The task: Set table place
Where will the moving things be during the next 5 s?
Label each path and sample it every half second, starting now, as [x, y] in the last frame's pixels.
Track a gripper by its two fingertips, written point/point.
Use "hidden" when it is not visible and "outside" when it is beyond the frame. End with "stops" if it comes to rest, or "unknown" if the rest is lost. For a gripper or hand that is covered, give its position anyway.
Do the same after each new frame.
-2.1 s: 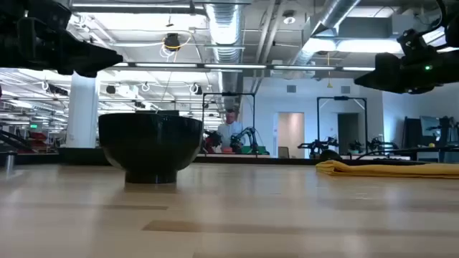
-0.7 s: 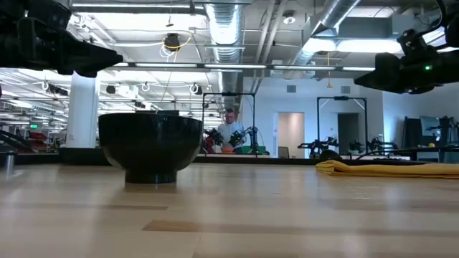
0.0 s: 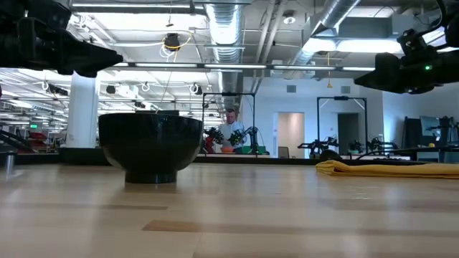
robot's left gripper: [123, 63]/[117, 60] [123, 63]/[117, 60] [123, 63]/[117, 60] [123, 63]/[117, 60] [123, 62]/[117, 59] [123, 62]/[117, 59] [123, 63]/[117, 59] [125, 60]/[117, 55] [115, 86]/[122, 78] [112, 78]/[123, 78] [116, 97]/[126, 100]
robot's right gripper: [357, 82]/[366, 84] [357, 82]/[366, 84] [357, 82]/[366, 84] [357, 82]/[366, 85] [356, 70]/[365, 76] [339, 35]/[347, 42] [324, 43]/[332, 48] [322, 46]/[330, 51] [323, 47]/[331, 52] [320, 52]/[329, 57] [313, 59]/[321, 63]

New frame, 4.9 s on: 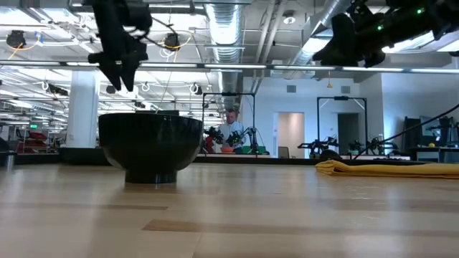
dark shallow plate: [103, 156] [103, 156] [103, 156] [102, 153] [102, 151] [102, 149] [111, 152] [128, 151] [182, 134] [222, 127] [242, 135]
robot's left gripper: [118, 91]/[128, 92] [111, 124]/[122, 128] [111, 137]/[123, 142] [115, 138]/[126, 141] [110, 152]/[119, 156] [110, 153]/[120, 157] [102, 152]/[111, 156] [106, 154]/[107, 154] [151, 139]/[151, 139] [193, 120]/[193, 120] [204, 129]/[204, 128]

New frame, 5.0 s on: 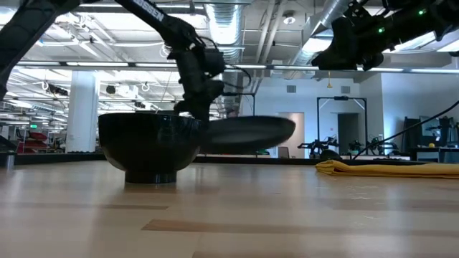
dark shallow plate: [242, 135] [241, 156] [240, 160] [241, 161] stops
robot's left gripper: [204, 129]/[204, 128] [203, 153]/[204, 153] [204, 153]/[205, 152] [206, 147]/[210, 144] [219, 90]/[222, 86] [205, 19]/[207, 12] [158, 67]/[155, 58] [141, 103]/[133, 94] [159, 121]/[158, 114] [161, 132]/[159, 127] [141, 153]/[139, 150]
robot's right gripper: [313, 63]/[321, 67] [314, 66]/[322, 70] [315, 70]/[323, 73] [316, 71]/[323, 75] [316, 72]/[323, 75] [314, 70]/[320, 75] [314, 69]/[321, 75] [314, 69]/[321, 75] [316, 75]/[323, 80] [319, 80]/[325, 85] [319, 82]/[326, 86]

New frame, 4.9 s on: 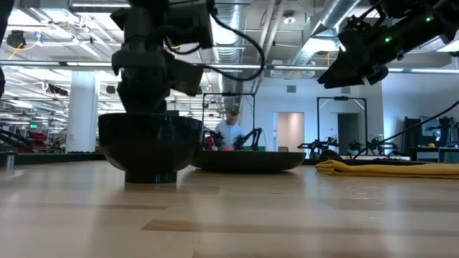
glossy black bowl: [151, 146] [150, 146] [149, 139] [149, 132] [148, 125] [219, 77] [240, 107] [238, 134] [239, 141] stops
robot's left gripper: [143, 150]/[141, 147] [141, 153]/[138, 150] [142, 153]/[142, 149] [150, 152]/[149, 149] [159, 133]/[159, 133] [219, 88]/[219, 88] [238, 113]/[238, 113] [232, 139]/[232, 139] [232, 143]/[232, 143] [231, 153]/[231, 153] [232, 153]/[232, 153]
robot's right gripper: [319, 81]/[326, 86] [319, 82]/[326, 86] [319, 82]/[326, 86] [320, 82]/[326, 86] [320, 82]/[326, 86] [320, 82]/[326, 86] [320, 83]/[327, 87] [322, 86]/[328, 90] [322, 87]/[329, 90] stops

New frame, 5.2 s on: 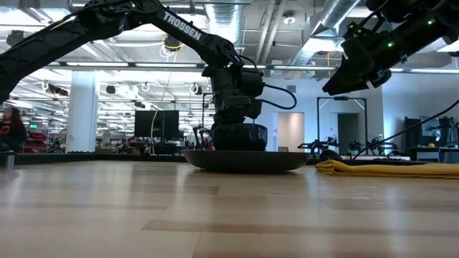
robot's left gripper: [232, 153]/[232, 153] [229, 152]/[231, 150] [235, 146]/[238, 144] [244, 142]/[247, 139] [249, 143]/[253, 140] [245, 127]/[248, 123] [230, 60]/[231, 55] [193, 39]/[194, 33] [121, 61]/[115, 46] [42, 101]/[45, 88] outside
robot's right gripper: [324, 90]/[330, 92] [324, 90]/[331, 93] [324, 90]/[331, 93] [326, 92]/[332, 95] [326, 93]/[332, 95] [327, 94]/[333, 96] [333, 101]/[339, 103] [335, 104]/[341, 106] [334, 103]/[342, 106] [332, 100]/[340, 104] [332, 100]/[340, 104]

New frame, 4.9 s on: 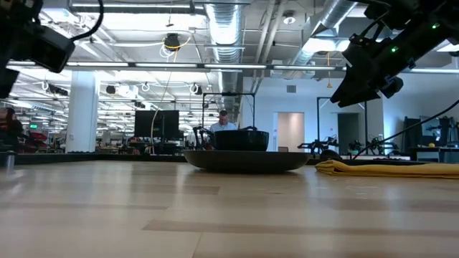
robot's right gripper: [332, 100]/[340, 104] [340, 109]/[348, 114] [346, 112]/[354, 119] stops

